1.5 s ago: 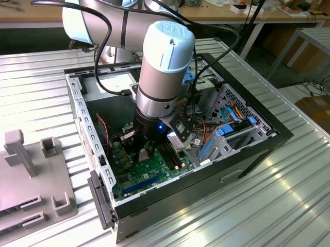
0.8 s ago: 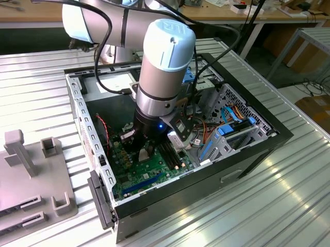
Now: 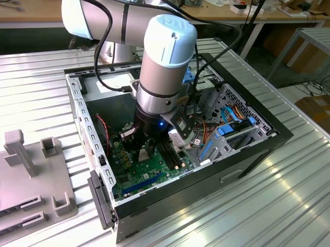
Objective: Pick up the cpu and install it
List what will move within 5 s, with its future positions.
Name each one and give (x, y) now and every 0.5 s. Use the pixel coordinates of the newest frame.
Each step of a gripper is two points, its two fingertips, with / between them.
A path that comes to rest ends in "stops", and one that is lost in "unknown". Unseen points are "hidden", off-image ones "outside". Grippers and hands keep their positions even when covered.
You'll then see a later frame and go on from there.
gripper: (150, 151)/(136, 156) (150, 151)/(136, 155) (150, 151)/(136, 155) (147, 152)/(139, 155) (143, 153)/(143, 153) (143, 153)/(143, 153) (143, 153)/(143, 153) (143, 153)/(143, 153) (145, 153)/(145, 153) (147, 152)/(146, 152) (147, 149)/(147, 149)

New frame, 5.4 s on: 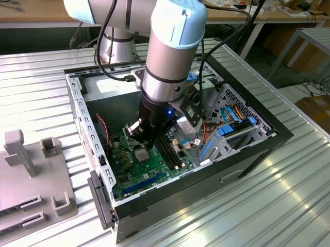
gripper: (148, 146)/(148, 146) (148, 144)/(148, 144) (148, 143)/(148, 144) (149, 143)/(149, 144) (150, 143)/(150, 143) (152, 143)/(152, 143) stops

